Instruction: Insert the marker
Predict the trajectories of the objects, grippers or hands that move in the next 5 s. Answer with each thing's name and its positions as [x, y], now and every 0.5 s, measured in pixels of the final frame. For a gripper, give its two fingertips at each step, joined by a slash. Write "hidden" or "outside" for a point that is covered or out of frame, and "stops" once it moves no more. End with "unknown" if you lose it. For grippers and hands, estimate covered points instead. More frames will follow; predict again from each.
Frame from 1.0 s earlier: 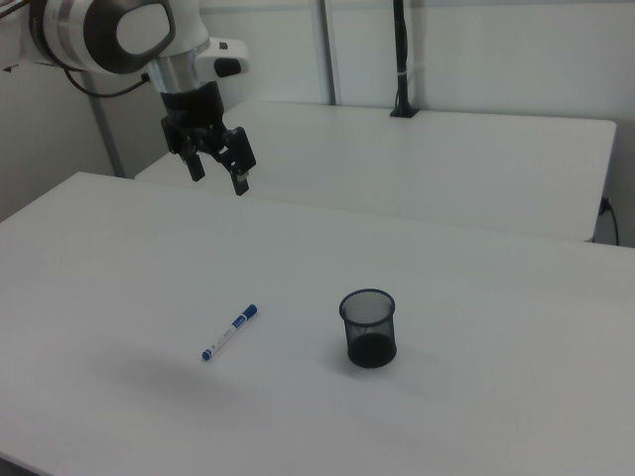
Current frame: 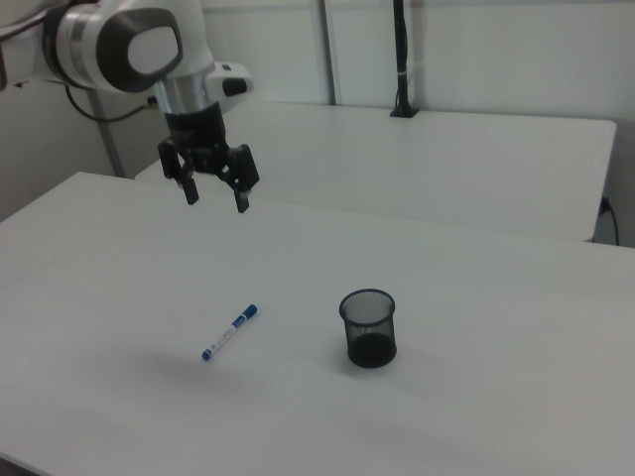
blue and white marker: [230, 332] [230, 332] [230, 332] [230, 332] [248, 310] [275, 277] [308, 252] [362, 256] [375, 280] [378, 310] [376, 314]
gripper: [243, 210]/[197, 203] [250, 250]/[208, 246] [259, 289]/[225, 280] [260, 314]/[233, 306] [250, 319]/[244, 317] [270, 279]/[264, 276] [338, 223]/[331, 221] [385, 224]/[376, 222] [394, 262]/[386, 260] [397, 272]/[378, 268] [389, 252]/[346, 240]

